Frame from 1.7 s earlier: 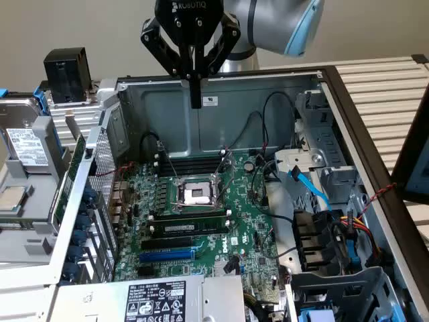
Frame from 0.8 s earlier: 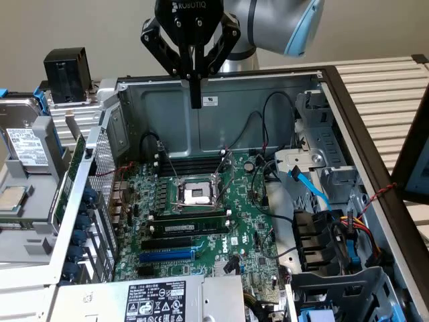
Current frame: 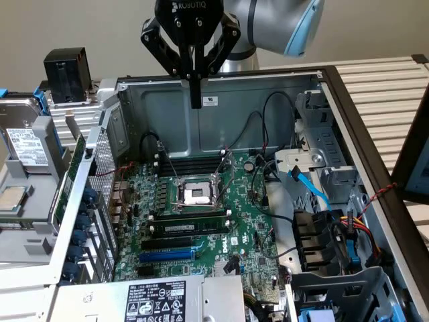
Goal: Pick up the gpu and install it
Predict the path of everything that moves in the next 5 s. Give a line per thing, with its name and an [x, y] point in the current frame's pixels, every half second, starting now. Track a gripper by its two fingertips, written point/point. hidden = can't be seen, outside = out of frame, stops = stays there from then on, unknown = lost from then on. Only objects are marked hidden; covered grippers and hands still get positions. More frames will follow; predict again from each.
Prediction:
black two-finger gripper: [194, 108]/[199, 108] [184, 109]/[190, 109] [175, 110]/[180, 110] [165, 110]/[171, 110] [152, 112]/[157, 112] [136, 113]/[142, 113] [120, 114]/[125, 114] [104, 116]/[109, 116] [87, 117]/[93, 117] [71, 119]/[76, 118] [55, 121]/[60, 120]

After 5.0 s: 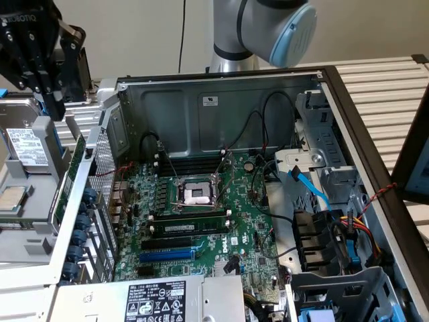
black two-finger gripper: [55, 121]/[60, 120] [39, 122]/[44, 122] [25, 124]/[30, 123] [14, 124]/[19, 123] [4, 124]/[8, 123] [0, 124]/[4, 123] [0, 124]/[4, 123] [0, 124]/[4, 123] [2, 123]/[7, 122] stops

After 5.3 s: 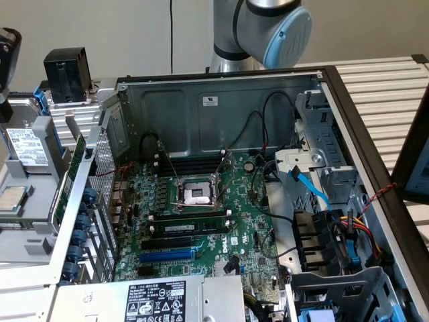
black two-finger gripper: [2, 123]/[7, 122] [3, 120]/[8, 120] [4, 119]/[9, 118] [4, 119]/[9, 118] [5, 119]/[10, 118] [6, 119]/[12, 118] [8, 118]/[13, 117] stops

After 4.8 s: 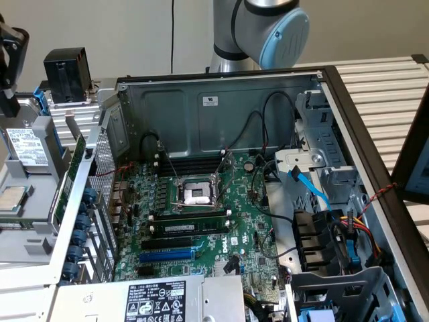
black two-finger gripper: [9, 117]/[15, 116] [9, 118]/[18, 117] [9, 118]/[21, 117] [8, 119]/[24, 117] [8, 120]/[28, 118] [10, 123]/[30, 121] [12, 125]/[32, 123] [14, 129]/[34, 127] [15, 137]/[34, 134] [17, 145]/[36, 143] [21, 153]/[40, 151]

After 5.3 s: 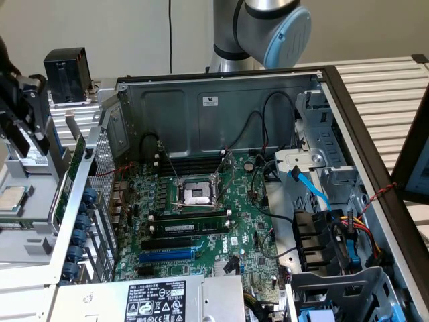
black two-finger gripper: [25, 156]/[44, 154] [30, 160]/[49, 158] [34, 165]/[53, 163] [38, 170]/[56, 168] [41, 171]/[59, 169] [42, 172]/[60, 169] [42, 173]/[60, 170] [43, 176]/[61, 174] [44, 180]/[63, 179] [46, 184]/[66, 183] [49, 187]/[68, 185]

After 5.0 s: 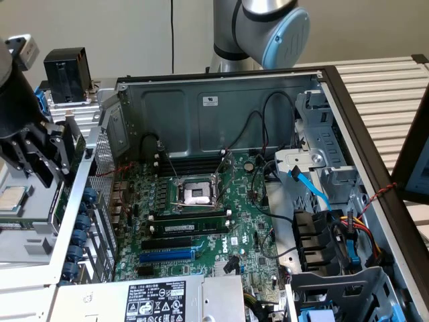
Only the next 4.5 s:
black two-finger gripper: [49, 187]/[68, 185] [51, 189]/[70, 187] [52, 191]/[71, 189] [53, 192]/[71, 190] [54, 193]/[72, 191] [55, 194]/[73, 192] [56, 195]/[74, 193] [58, 195]/[72, 194] [60, 195]/[70, 194] [62, 195]/[68, 195]

